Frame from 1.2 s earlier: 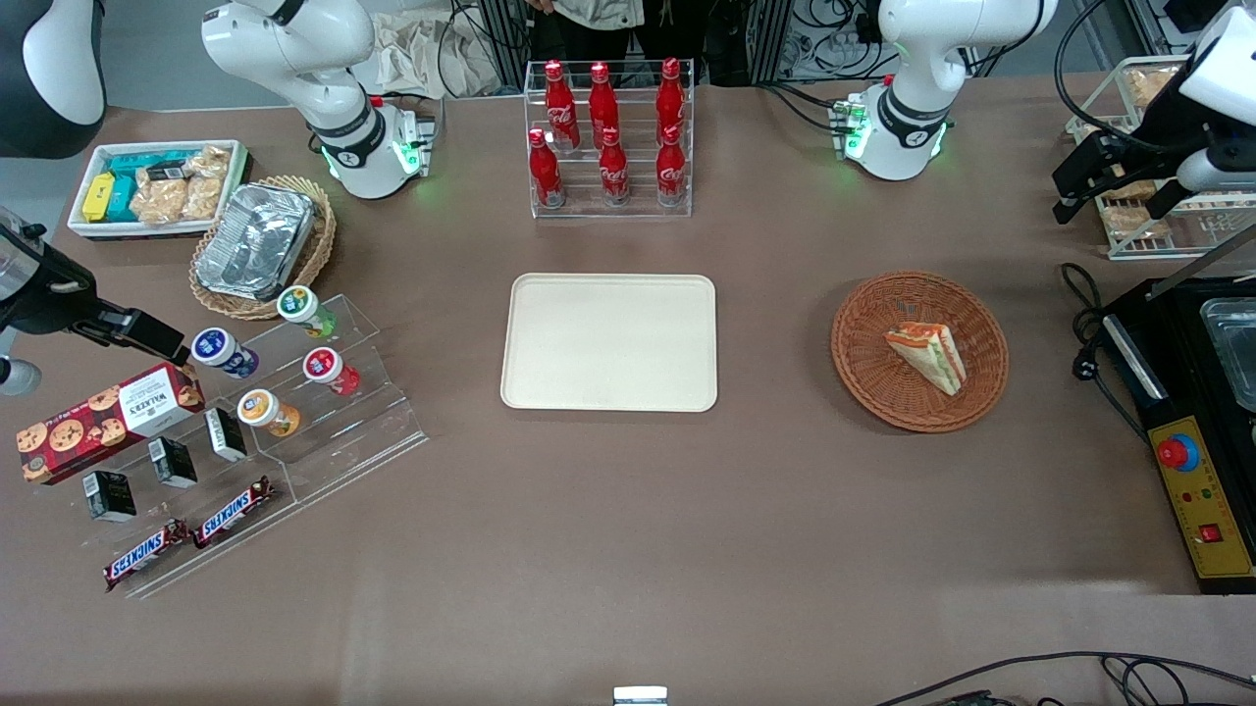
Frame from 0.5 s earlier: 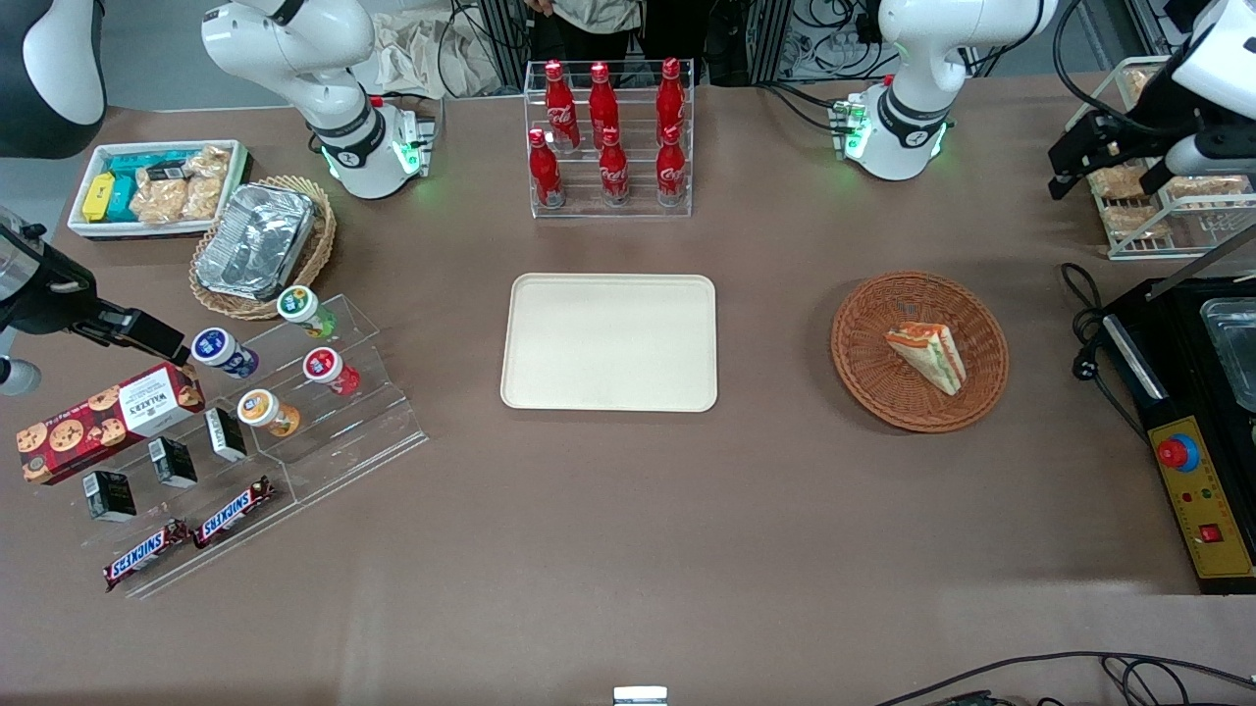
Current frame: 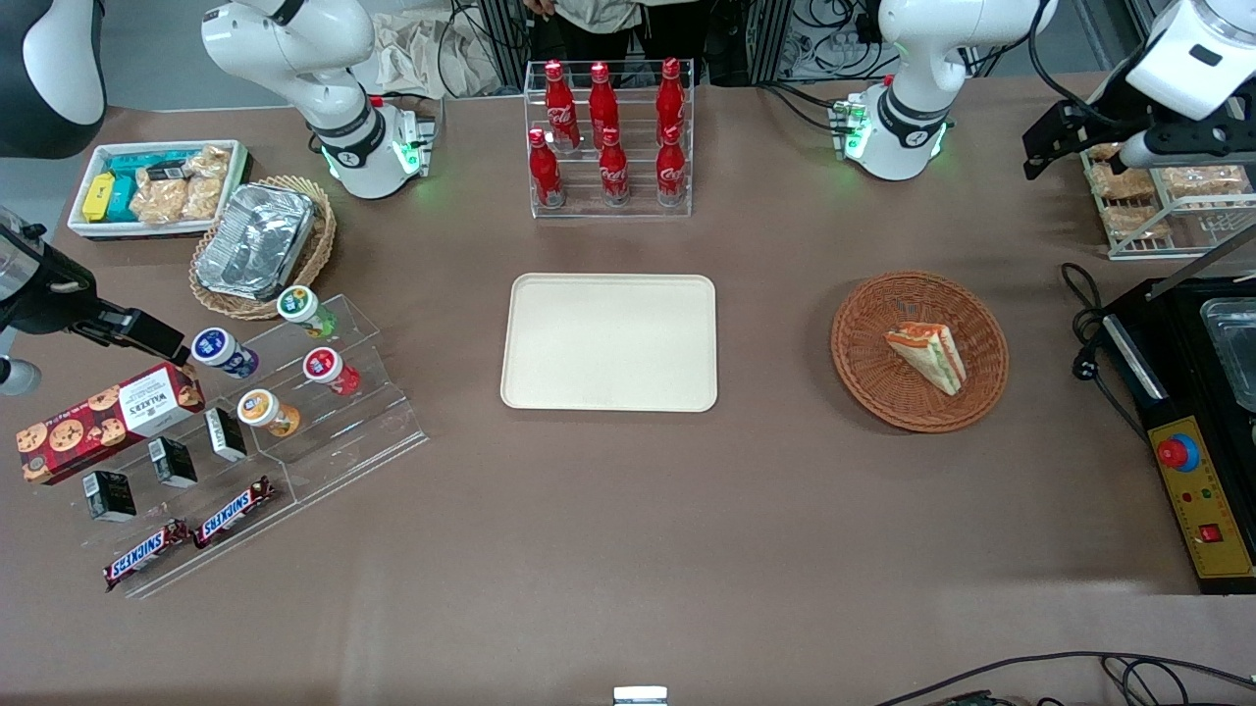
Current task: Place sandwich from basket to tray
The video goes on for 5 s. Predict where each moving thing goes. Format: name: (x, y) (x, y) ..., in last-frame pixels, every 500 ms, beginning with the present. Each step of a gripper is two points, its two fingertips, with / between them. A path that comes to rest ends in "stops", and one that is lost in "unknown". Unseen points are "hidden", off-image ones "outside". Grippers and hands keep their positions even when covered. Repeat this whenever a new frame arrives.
wrapped triangular sandwich: (930, 355) (930, 355) (930, 355) (930, 355) (930, 355) (930, 355) (930, 355) (930, 355) (930, 355) (926, 357) (958, 304)
gripper: (1028, 175)/(1104, 171) (1007, 207)/(1076, 196) (978, 264)/(1033, 243) (955, 308)/(1002, 281) (948, 339)/(987, 309) (938, 352)/(970, 319) (931, 357)/(959, 322) (922, 367)/(949, 333) (913, 363)/(937, 337) (918, 354)/(926, 345) (951, 300)/(962, 290)

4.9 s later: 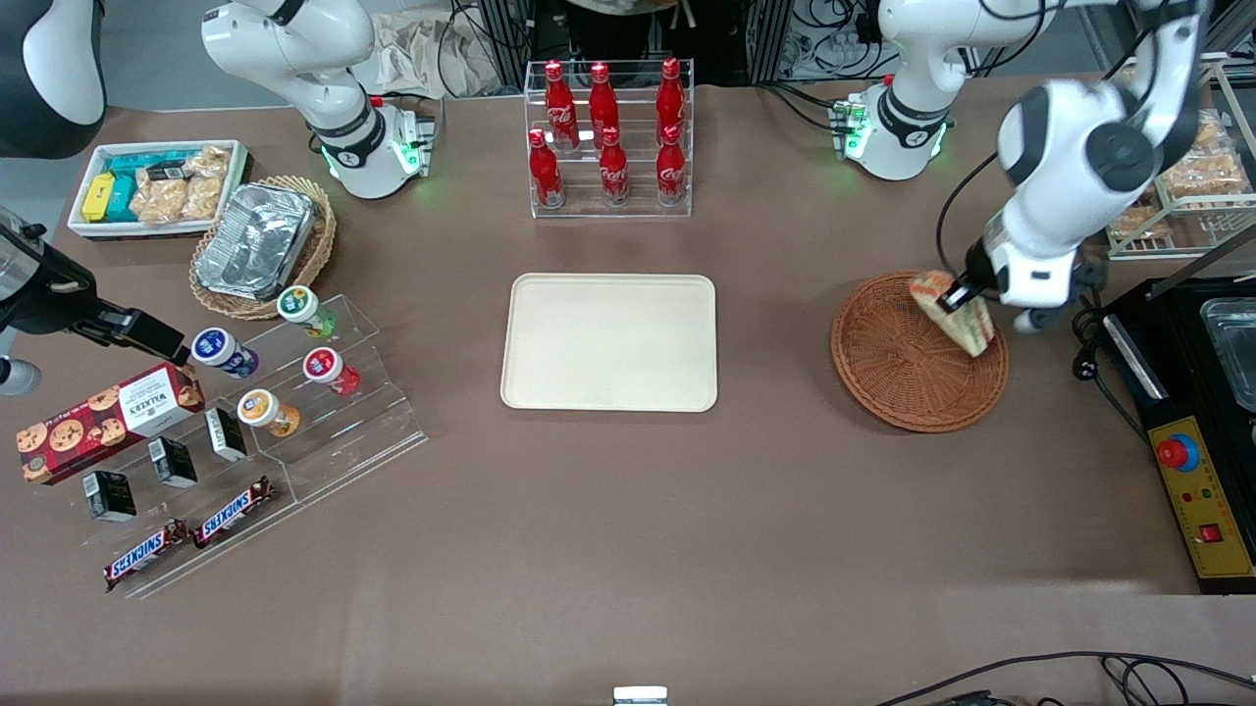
wrapped triangular sandwich: (956, 312) (957, 265) (885, 253) (814, 268) (734, 292) (689, 313) (687, 322) (686, 331) stops
gripper: (945, 309)/(955, 299) (952, 251)/(968, 240) (862, 227)/(884, 218) (789, 233)/(812, 228) (716, 260)/(743, 258) (669, 287)/(684, 287) (667, 303)/(682, 303) (670, 309)/(687, 309) (666, 313)/(702, 314) (688, 320)/(744, 312) (798, 344)/(864, 325)

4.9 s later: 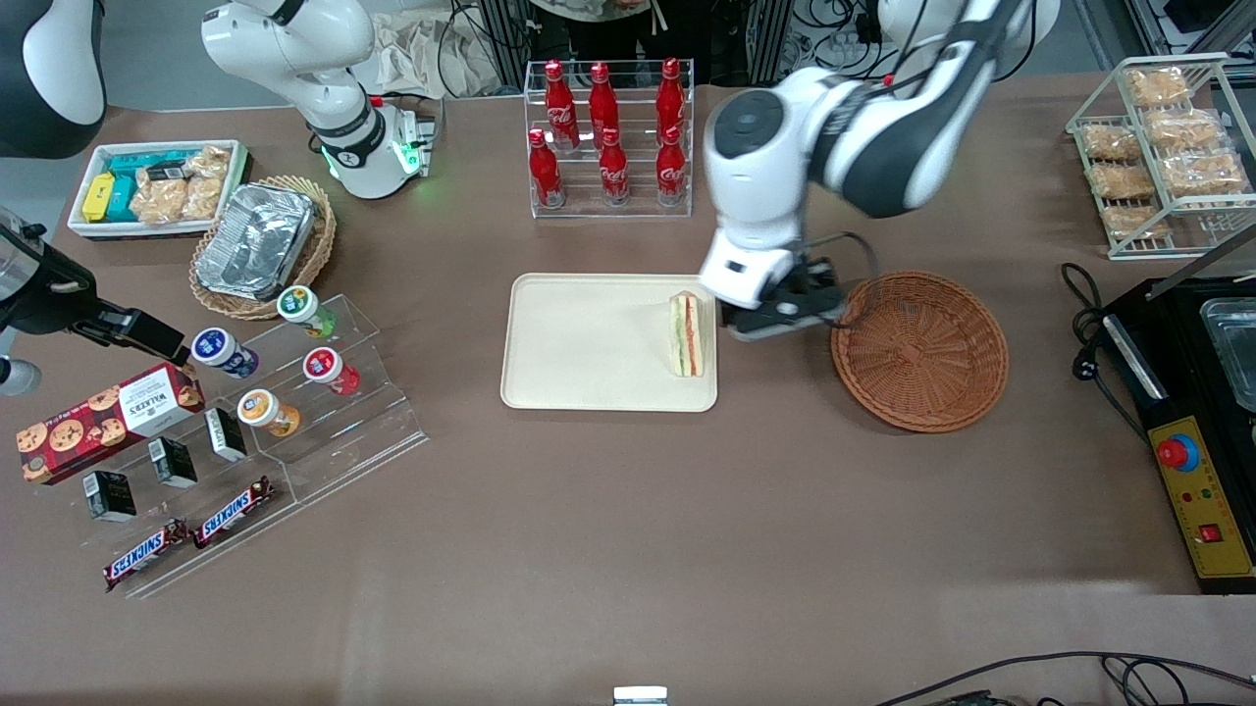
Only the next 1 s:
gripper: (755, 335)/(818, 317) (890, 343)/(963, 330) (1045, 283)/(1121, 282)

